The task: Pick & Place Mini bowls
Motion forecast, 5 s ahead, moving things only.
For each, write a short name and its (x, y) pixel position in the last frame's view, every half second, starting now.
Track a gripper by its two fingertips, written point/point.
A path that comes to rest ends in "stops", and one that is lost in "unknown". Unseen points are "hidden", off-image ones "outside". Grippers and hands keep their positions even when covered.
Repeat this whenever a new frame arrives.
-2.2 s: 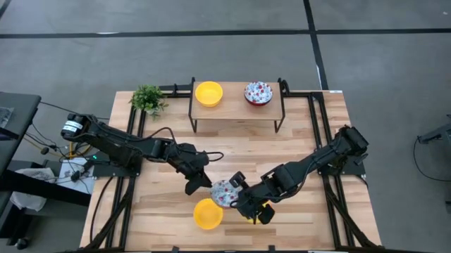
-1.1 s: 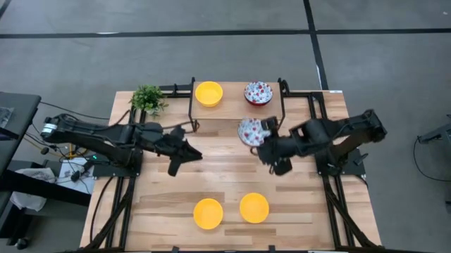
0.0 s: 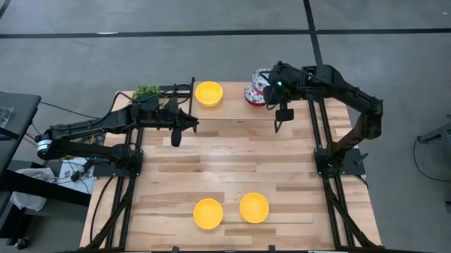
red bowl with floral interior: (266, 82) (265, 83) (261, 86) (258, 89) stops
robot's right gripper: (270, 94)/(270, 94) (269, 94)/(269, 94) (265, 97)/(265, 97) (262, 98)/(262, 98) stops

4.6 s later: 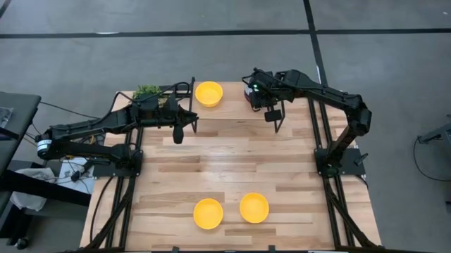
robot's left gripper: (198, 115)/(199, 118) (198, 115)/(199, 118) (198, 115)/(199, 118) (198, 115)/(199, 118) (198, 115)/(199, 118) (198, 116)/(199, 118) (198, 116)/(198, 118) (197, 117)/(198, 120) (198, 125)/(198, 127) (199, 145)/(199, 147) (198, 190)/(197, 193)
robot's right gripper: (262, 99)/(262, 99) (261, 101)/(261, 100) (261, 102)/(261, 100) (260, 101)/(260, 98) (260, 101)/(260, 98) (259, 98)/(259, 95) (256, 93)/(256, 90) (255, 131)/(255, 128) (262, 150)/(262, 146) (272, 156)/(271, 153) (278, 179)/(277, 176)

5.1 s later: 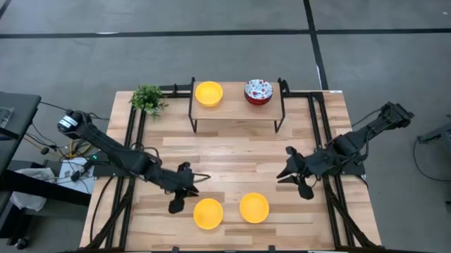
robot's left gripper: (198, 193)/(198, 196) (204, 204)/(204, 207) (204, 201)/(204, 203) (207, 214)/(207, 218) (205, 205)/(206, 209) (204, 196)/(205, 200) (203, 196)/(203, 199) (204, 197)/(204, 201) stops
robot's right gripper: (278, 182)/(277, 178) (279, 190)/(278, 186) (279, 195)/(278, 192) (282, 188)/(281, 185) (284, 179)/(283, 176) (281, 182)/(281, 179) stops

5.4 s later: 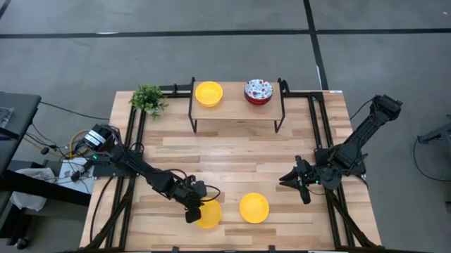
yellow bowl: (206, 213) (207, 214) (207, 214) (208, 215) (209, 216) (212, 202) (217, 167) (208, 120) (205, 87) stops
robot's left gripper: (203, 201)/(204, 205) (205, 202)/(205, 206) (206, 201)/(207, 204) (208, 201)/(209, 204) (209, 200)/(209, 203) (212, 202)/(212, 202) (216, 159)/(216, 159) (200, 107)/(200, 107) (196, 78)/(196, 78) stops
robot's right gripper: (280, 183)/(279, 181) (280, 183)/(279, 181) (280, 183)/(279, 181) (280, 183)/(279, 181) (280, 183)/(279, 181) (280, 183)/(279, 181) (279, 183)/(279, 181) (271, 167)/(272, 165) (267, 150)/(268, 149) (267, 147)/(267, 145) (267, 147)/(267, 145)

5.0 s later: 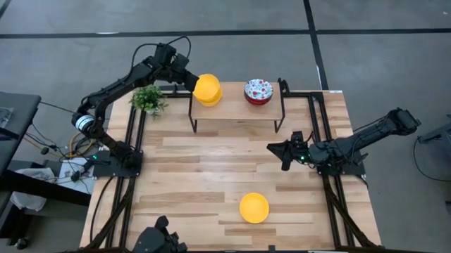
robot's left gripper: (198, 80)/(199, 80) (200, 81)/(201, 82) (198, 84)/(199, 84) (198, 79)/(199, 79) (202, 98)/(202, 99) (214, 159)/(214, 160) (231, 181)/(231, 182) (245, 188)/(245, 189) (243, 181)/(243, 183) (239, 182)/(240, 187) (240, 192)/(240, 197)
robot's right gripper: (267, 147)/(267, 145) (267, 147)/(267, 145) (267, 147)/(267, 145) (267, 147)/(267, 146) (266, 153)/(267, 151) (269, 173)/(268, 171) (282, 191)/(282, 188) (296, 206)/(295, 205) (292, 198)/(292, 197) (282, 190)/(282, 188) (280, 201)/(278, 197)

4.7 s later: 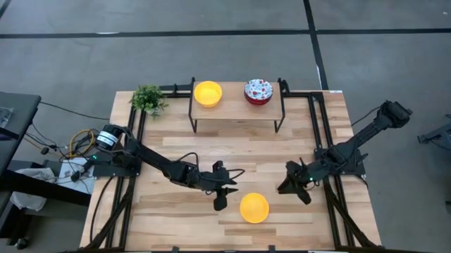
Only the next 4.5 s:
yellow bowl: (254, 208) (254, 208) (252, 208) (252, 203) (253, 198) (250, 191) (239, 180) (228, 175) (221, 176) (220, 177)
robot's left gripper: (237, 185)/(238, 190) (233, 193)/(233, 199) (227, 187)/(227, 192) (225, 183)/(225, 189) (225, 183)/(225, 189) (225, 183)/(225, 188) (217, 161)/(216, 167) (205, 158)/(202, 162) (205, 172)/(201, 175) (206, 173)/(202, 176)
robot's right gripper: (279, 193)/(278, 190) (278, 208)/(276, 204) (269, 210)/(266, 207) (267, 210)/(265, 207) (265, 208)/(263, 207) (262, 200)/(261, 200) (250, 192)/(250, 192) (235, 186)/(235, 186) (228, 187)/(228, 187) (226, 188)/(226, 188)

